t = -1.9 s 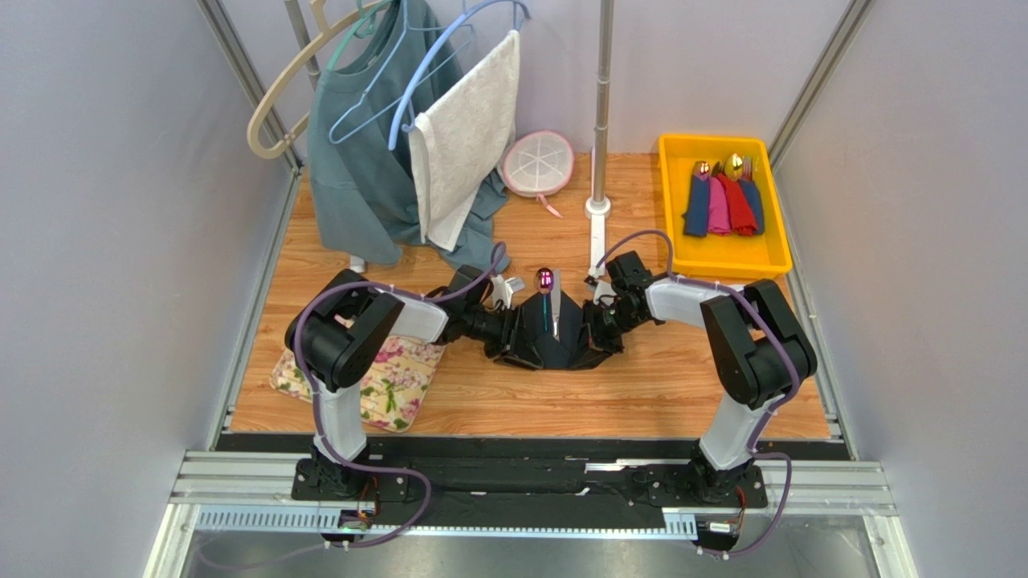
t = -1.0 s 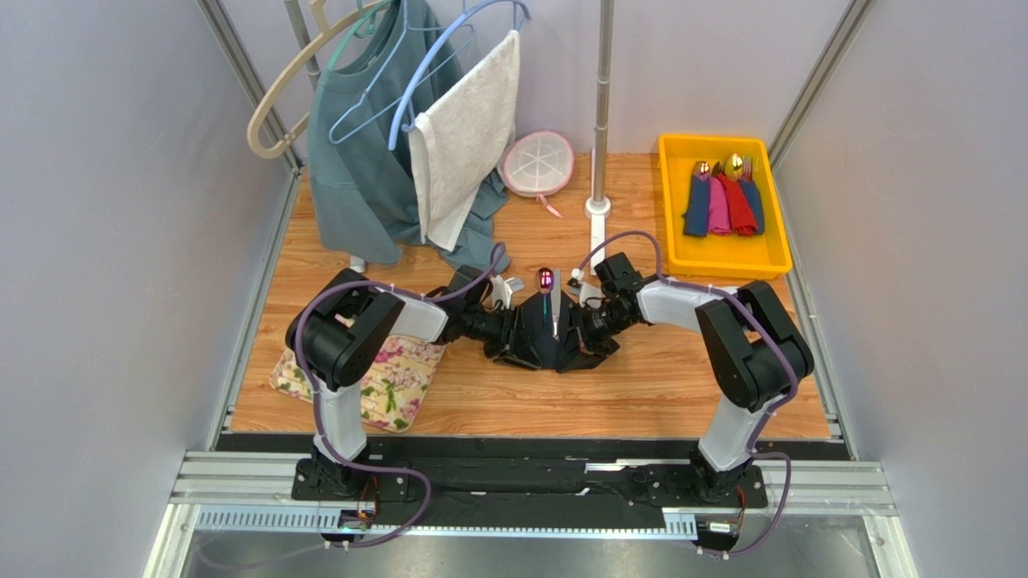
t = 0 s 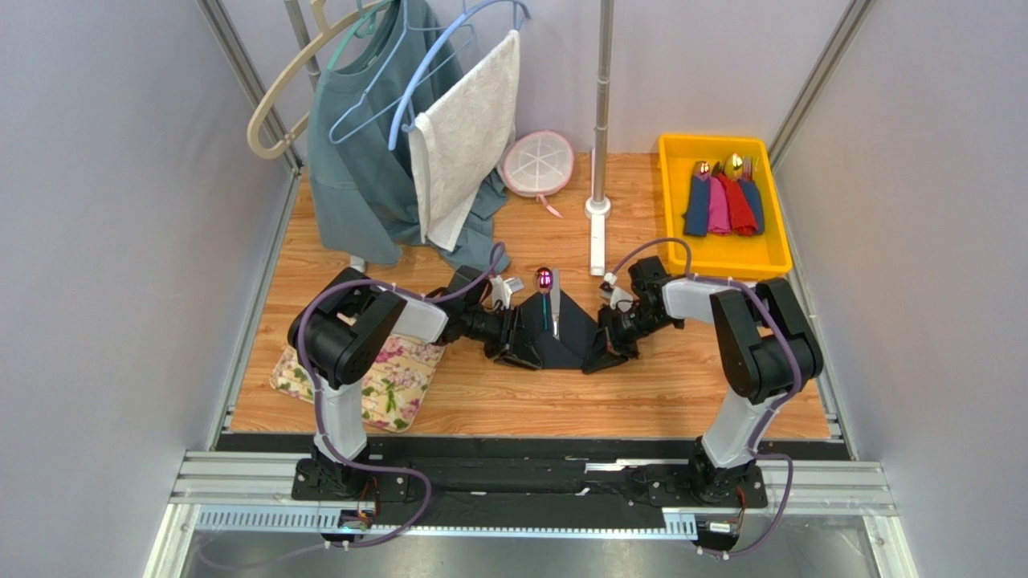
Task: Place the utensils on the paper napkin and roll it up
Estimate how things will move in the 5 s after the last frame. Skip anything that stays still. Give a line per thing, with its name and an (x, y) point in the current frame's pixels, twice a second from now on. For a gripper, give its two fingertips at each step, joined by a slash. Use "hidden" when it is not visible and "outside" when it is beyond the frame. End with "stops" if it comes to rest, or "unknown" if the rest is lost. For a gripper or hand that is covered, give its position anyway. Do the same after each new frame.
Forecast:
robot's left gripper: (535, 365)/(540, 363) (535, 365)/(540, 363) (532, 363)/(538, 360) (518, 362)/(525, 359) (550, 338)/(552, 338) (559, 334)/(559, 334) (558, 332)/(558, 332) (547, 341)/(547, 341) stops
robot's right gripper: (583, 369)/(583, 369) (561, 358)/(561, 358) (567, 365)/(567, 365) (567, 365)/(567, 365) (567, 365)/(567, 365) (567, 365)/(567, 365) (568, 365)/(568, 365) (570, 364)/(570, 364) (570, 364)/(570, 364) (568, 361)/(568, 361) (566, 355)/(566, 355)

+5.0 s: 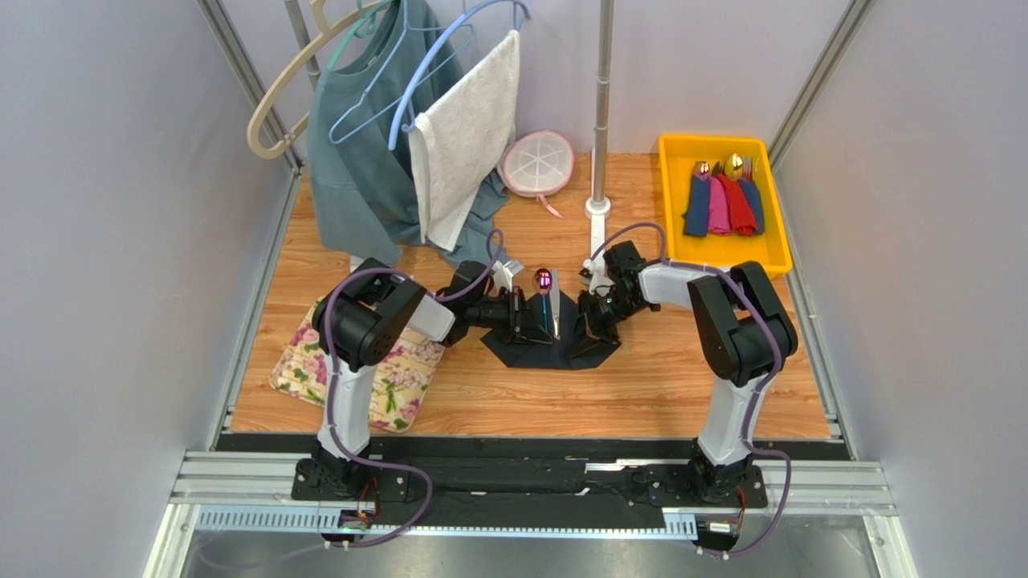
robot's right gripper: (566, 356)/(566, 356) (573, 330)/(591, 334) (595, 343)/(624, 349) (572, 337)/(593, 350) (566, 326)/(580, 340) (576, 335)/(594, 349) (575, 343)/(593, 359) (577, 321)/(591, 338) (580, 334)/(585, 340) (563, 337)/(564, 337) (552, 344)/(552, 344)

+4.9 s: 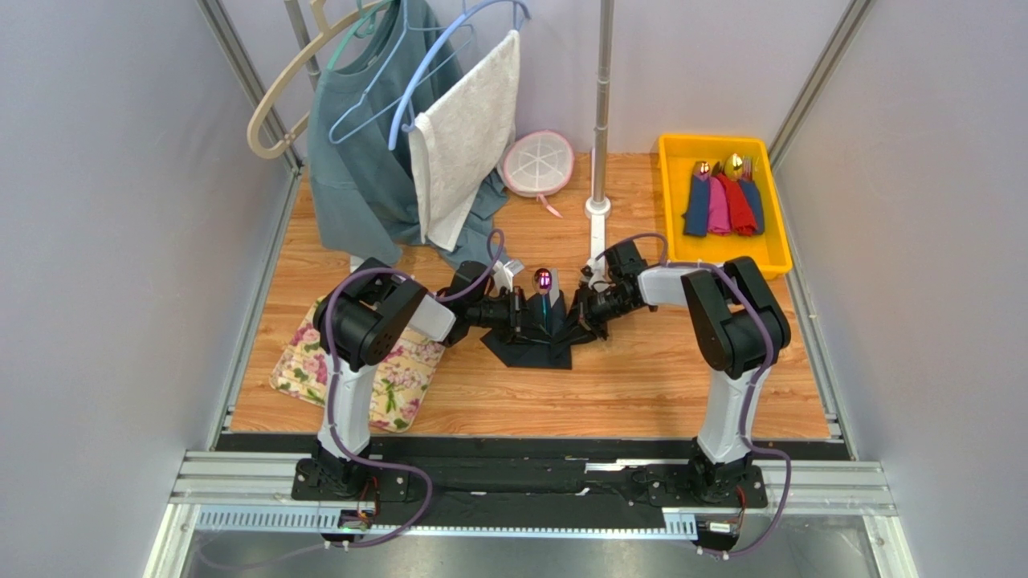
robot's left gripper: (552, 339)/(552, 339) (545, 332)/(545, 332) (534, 346)/(534, 346) (533, 347)/(533, 347) (533, 347)/(533, 347) (508, 322)/(511, 319) (522, 328)/(522, 327) (531, 333)/(531, 333) stops
robot's right gripper: (552, 343)/(552, 343) (554, 344)/(554, 344) (552, 345)/(552, 345) (543, 342)/(543, 342) (535, 341)/(542, 347) (518, 324)/(543, 349) (518, 323)/(543, 349) (516, 321)/(541, 347) (527, 327)/(543, 340) (541, 320)/(541, 320) (539, 331)/(539, 331)

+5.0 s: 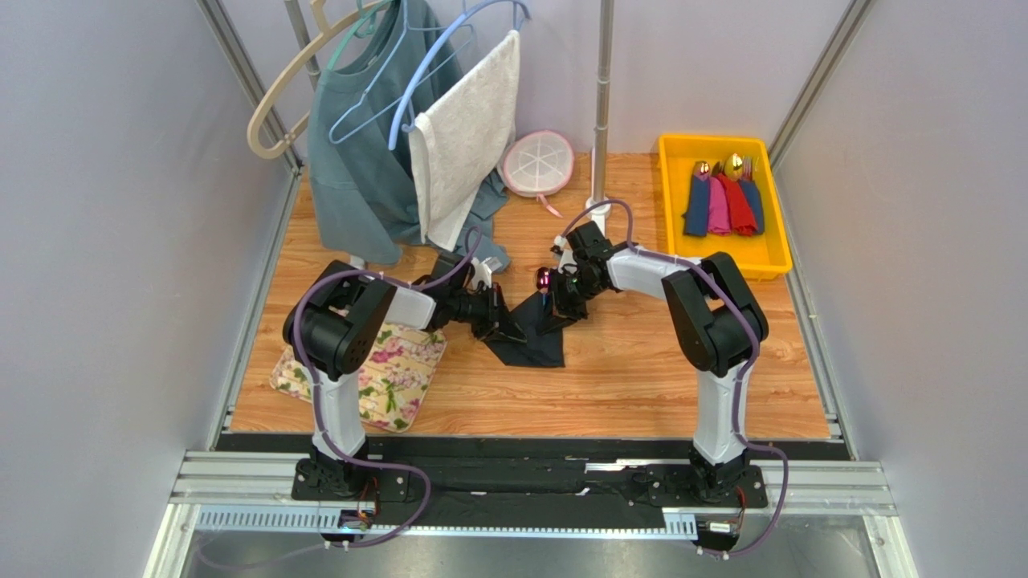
robot's right gripper: (539, 332)/(539, 332) (536, 332)/(536, 332) (537, 330)/(537, 330) (532, 297)/(535, 298) (532, 324)/(533, 325) (537, 334)/(538, 334) (537, 334)/(537, 334) (532, 316)/(540, 319) (540, 341)/(543, 343) (536, 325)/(537, 326) (537, 318)/(537, 318)

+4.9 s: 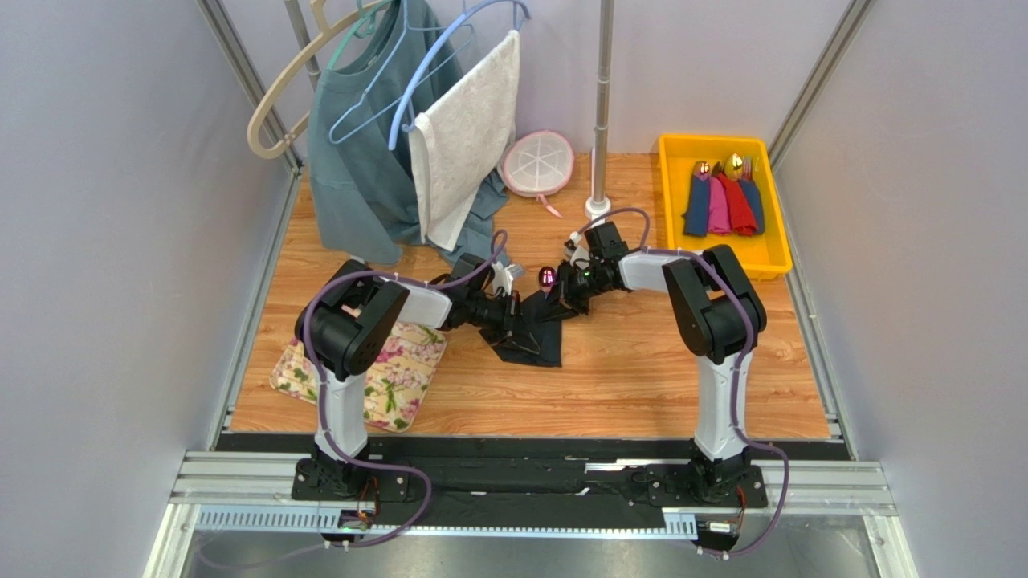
robot's left gripper: (537, 349)/(537, 349) (518, 340)/(524, 337) (470, 324)/(495, 316) (508, 323)/(523, 316) (521, 319)/(536, 316) (510, 341)/(518, 338) (515, 326)/(529, 319) (521, 331)/(528, 326) (512, 341)/(525, 329) (509, 354)/(522, 338) (516, 327)/(521, 322)

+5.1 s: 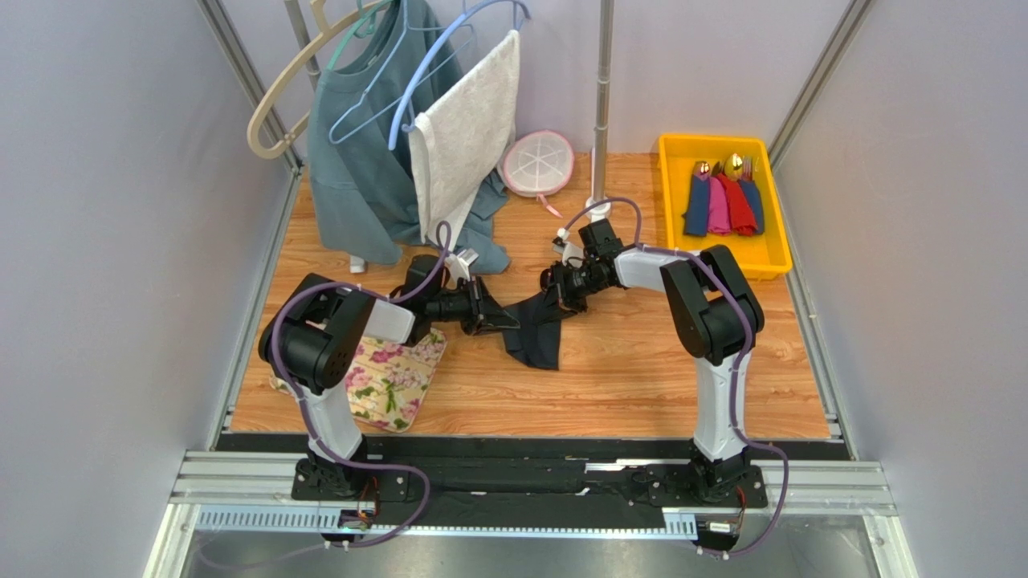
robot's left gripper: (518, 325)/(519, 324) (537, 327)/(537, 327) (539, 340)/(539, 340) (533, 340)/(533, 340) (532, 340)/(532, 340) (533, 339)/(533, 339) (542, 330)/(542, 330) (555, 333)/(555, 333) (554, 340)/(563, 336) (555, 339)/(571, 332) (556, 339)/(573, 334)
robot's right gripper: (535, 322)/(535, 322) (536, 322)/(536, 322) (536, 322)/(536, 322) (540, 311)/(542, 312) (546, 319)/(546, 319) (545, 322)/(545, 322) (545, 322)/(545, 322) (545, 322)/(545, 322) (548, 321)/(548, 321) (564, 300)/(574, 307) (559, 315)/(566, 319)

